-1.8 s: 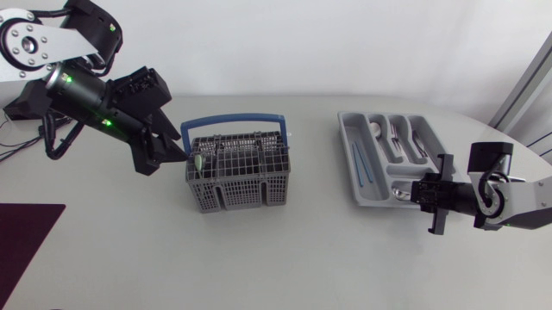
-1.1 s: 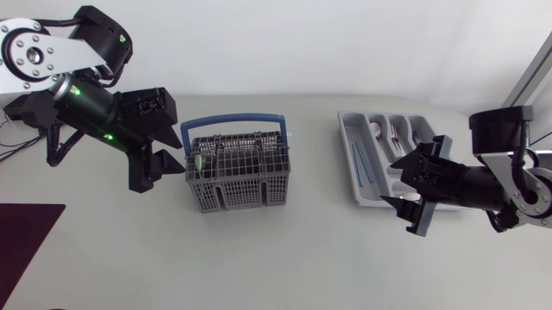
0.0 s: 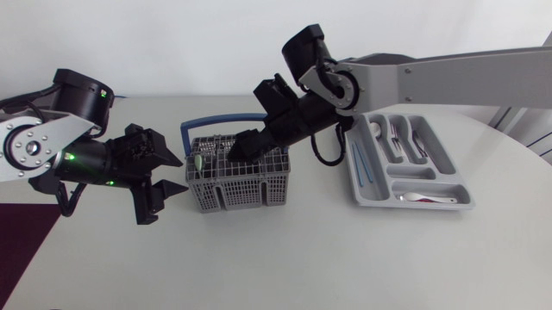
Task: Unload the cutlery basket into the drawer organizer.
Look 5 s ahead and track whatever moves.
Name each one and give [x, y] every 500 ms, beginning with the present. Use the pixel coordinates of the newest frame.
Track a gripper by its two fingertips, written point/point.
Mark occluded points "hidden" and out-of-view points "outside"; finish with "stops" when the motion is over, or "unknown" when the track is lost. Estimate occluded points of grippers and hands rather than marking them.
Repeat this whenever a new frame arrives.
small metal spoon: [205, 165] [205, 165] [205, 165] hidden hidden hidden hidden hidden [207, 149] [265, 150] [363, 152]
robot's left gripper: [183, 171]/[189, 203] [184, 169]/[190, 201] [184, 169]/[190, 200] [186, 170]/[193, 200] [187, 172]/[193, 202] [188, 172]/[194, 202] [188, 174]/[194, 204] [188, 174]/[194, 205] [192, 175]/[197, 206] [195, 176]/[200, 208] [197, 174]/[203, 207]
robot's right gripper: [226, 160]/[249, 151] [207, 162]/[225, 159] [202, 158]/[214, 156] [200, 158]/[208, 157] [199, 157]/[207, 155] [203, 156]/[210, 155] [197, 164]/[204, 163] [200, 165]/[200, 164] [199, 154]/[200, 154] [211, 102]/[211, 102] [355, 124]/[355, 124]

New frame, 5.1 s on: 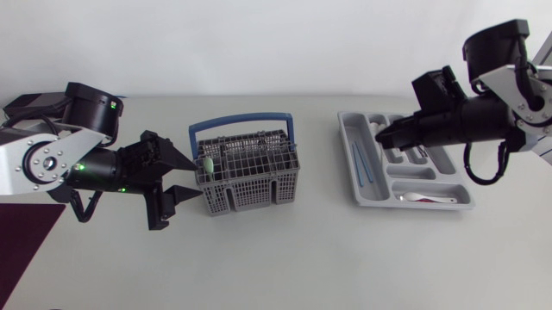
small metal spoon: [382, 152] [421, 178] [429, 192] [428, 197] stops
light green spoon: [211, 179] [211, 179] [211, 179] [211, 179] [211, 179] [211, 179] [212, 179] [212, 179] [231, 171] [278, 152] [325, 133]
robot's right gripper: [374, 139]/[374, 139] [410, 171]/[410, 171] [420, 181]/[420, 181] [389, 159]/[410, 144] [278, 152]/[298, 138] [219, 166]/[239, 154] [203, 167]/[221, 158] [198, 166]/[208, 162] [203, 165]/[204, 165] [197, 138]/[197, 138] [257, 91]/[257, 91]

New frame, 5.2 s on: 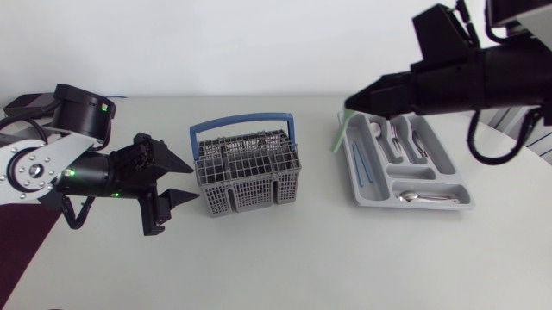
light green spoon: [344, 126] [414, 167] [440, 189] [436, 193] [433, 196] stops
robot's left gripper: [194, 177]/[200, 210] [195, 176]/[201, 210] [195, 176]/[201, 210] [195, 176]/[201, 210] [199, 169]/[209, 201] [213, 180]/[221, 197] [213, 174]/[214, 176] [213, 170]/[214, 172] [211, 169]/[212, 171] [187, 143]/[189, 145] [140, 138]/[142, 140]
robot's right gripper: [344, 105]/[344, 105] [429, 160]/[429, 160] [425, 185]/[425, 185] [414, 172]/[432, 164] [334, 145]/[345, 139] [285, 155]/[285, 155] [279, 165]/[279, 165] [280, 167]/[280, 167] [286, 164]/[286, 164] [310, 142]/[310, 142] [365, 151]/[392, 137]

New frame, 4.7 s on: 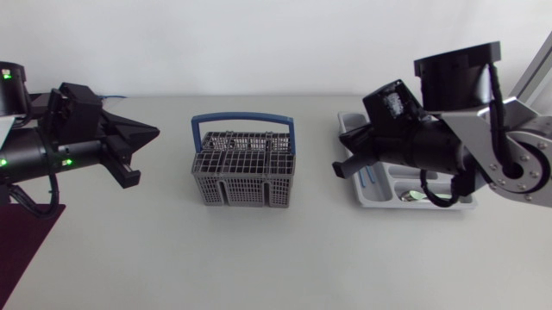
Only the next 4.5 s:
robot's left gripper: [163, 139]/[165, 141] [130, 132]/[132, 134] [112, 141]/[115, 142] [66, 134]/[113, 151] [49, 139]/[98, 154] [37, 151]/[89, 160] [32, 154]/[86, 163] [37, 157]/[89, 166] [47, 164]/[97, 173] [62, 179]/[109, 183]
robot's right gripper: [339, 140]/[341, 139] [374, 160]/[409, 142] [403, 163]/[449, 142] [428, 165]/[481, 148] [443, 165]/[504, 148] [447, 176]/[509, 162] [449, 184]/[512, 170] [444, 190]/[506, 175] [440, 194]/[499, 178] [437, 192]/[494, 182]

